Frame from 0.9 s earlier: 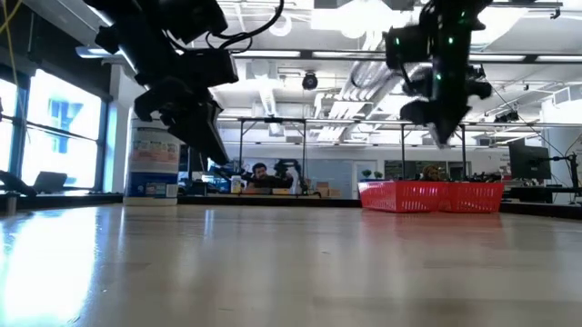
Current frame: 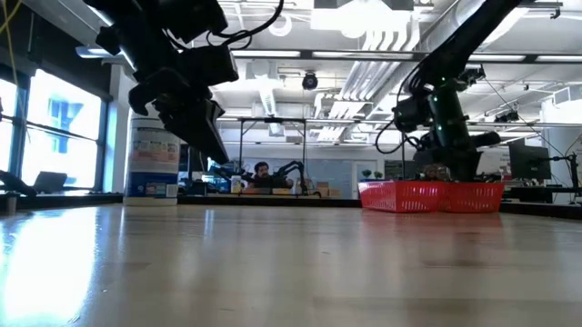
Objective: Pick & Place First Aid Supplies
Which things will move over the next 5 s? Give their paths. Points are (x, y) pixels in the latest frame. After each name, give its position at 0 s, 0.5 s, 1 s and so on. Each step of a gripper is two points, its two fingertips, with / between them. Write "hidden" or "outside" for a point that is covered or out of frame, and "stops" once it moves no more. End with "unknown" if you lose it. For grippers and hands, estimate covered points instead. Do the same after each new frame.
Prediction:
robot's left gripper: (227, 148)/(227, 148) (210, 127)/(210, 127) (202, 83)/(202, 83) (187, 59)/(187, 59) (186, 71)/(186, 71) (182, 85)/(182, 85) (185, 85)/(185, 85) (185, 88)/(185, 88) (168, 53)/(168, 53) (160, 72)/(160, 72) (144, 131)/(144, 131)
robot's right gripper: (473, 188)/(474, 188) (470, 172)/(471, 171) (405, 123)/(405, 123) (434, 29)/(434, 29) (471, 28)/(470, 28) (469, 70)/(469, 71) stops

